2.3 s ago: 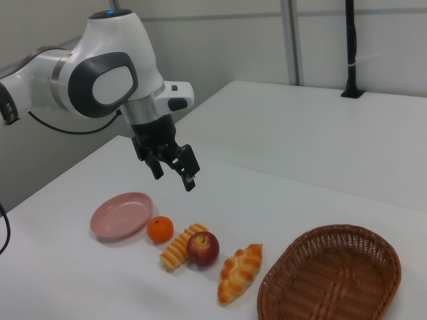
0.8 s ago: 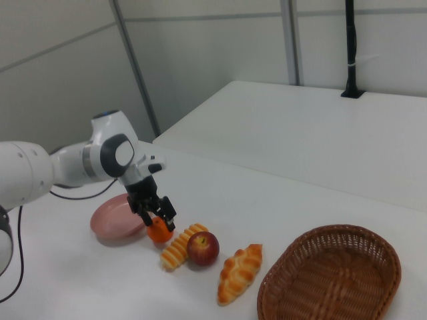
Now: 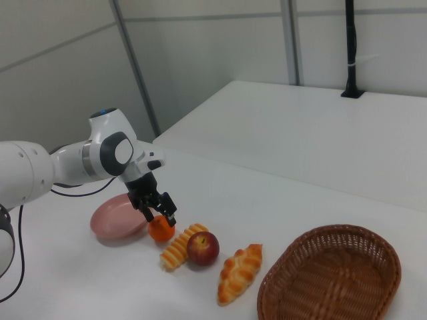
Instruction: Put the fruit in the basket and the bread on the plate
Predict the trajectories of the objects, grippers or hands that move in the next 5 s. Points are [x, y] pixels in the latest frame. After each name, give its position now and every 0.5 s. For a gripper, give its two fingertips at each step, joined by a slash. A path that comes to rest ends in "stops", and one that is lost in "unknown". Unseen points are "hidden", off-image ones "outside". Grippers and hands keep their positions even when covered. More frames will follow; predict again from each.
orange: [161, 228] [164, 226] [167, 225] [168, 224] [168, 224] [168, 224] [179, 209] [216, 227] [260, 254] [305, 281] [314, 287]
gripper: [172, 225]/[152, 220] [168, 228]/[147, 224] [164, 233]/[148, 230] [162, 235]/[155, 234] [169, 225]/[151, 223] [176, 225]/[155, 223] [186, 221]/[168, 219] [228, 191]/[209, 185] [330, 293]/[304, 279] [327, 292]/[297, 277] [273, 245]/[244, 232]

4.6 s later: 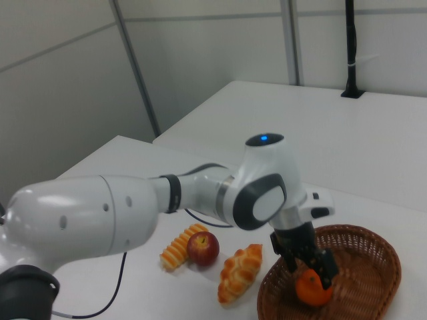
braided bread: [240, 274] [240, 274] [240, 274] [240, 273] [240, 273] [194, 225] [160, 200] [143, 206] [125, 212] [115, 215] [115, 215]
gripper: [326, 286]/[295, 271] [261, 241]/[232, 230] [243, 262]/[215, 252] [244, 272]/[222, 264] [239, 268]/[231, 265] [218, 226]/[215, 225] [130, 194]/[128, 193] [132, 206]/[128, 206] [142, 206]/[126, 206] [191, 211]/[166, 211] [213, 238]/[186, 236]

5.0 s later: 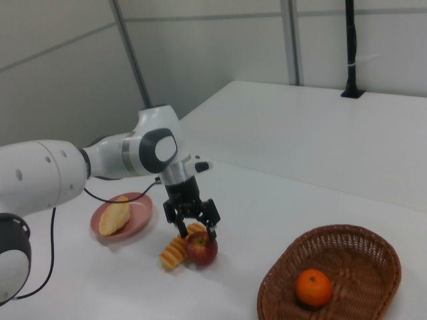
red apple: [202, 248] [210, 242] [218, 235] [260, 241] [310, 251] [320, 254] stops
ridged bread roll: [182, 247] [182, 247] [183, 247] [183, 247] [183, 247] [183, 247] [183, 247] [183, 247] [176, 241] [159, 227] [142, 213]
gripper: [213, 238]/[186, 236] [214, 250]/[189, 248] [221, 247]/[198, 244] [272, 232]/[247, 225] [330, 258]/[303, 246] [299, 246]/[268, 233] [217, 225]/[192, 217] [190, 238]/[166, 232] [184, 249]/[168, 246] [176, 238]/[172, 237] [141, 214]/[136, 213]

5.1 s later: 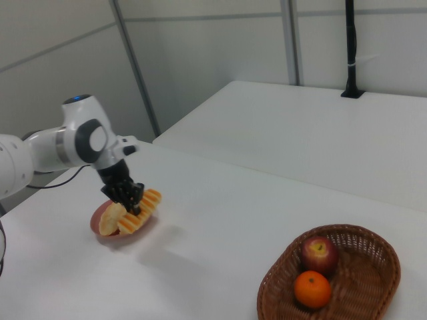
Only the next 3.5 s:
ridged bread roll: [139, 211] [133, 218] stops
gripper: [137, 213]/[132, 212] [132, 210]/[119, 210] [148, 200]/[125, 200] [178, 193]/[157, 186] [182, 196]/[159, 184] [175, 207]/[151, 193] [184, 201]/[158, 183] [191, 196]/[164, 181]

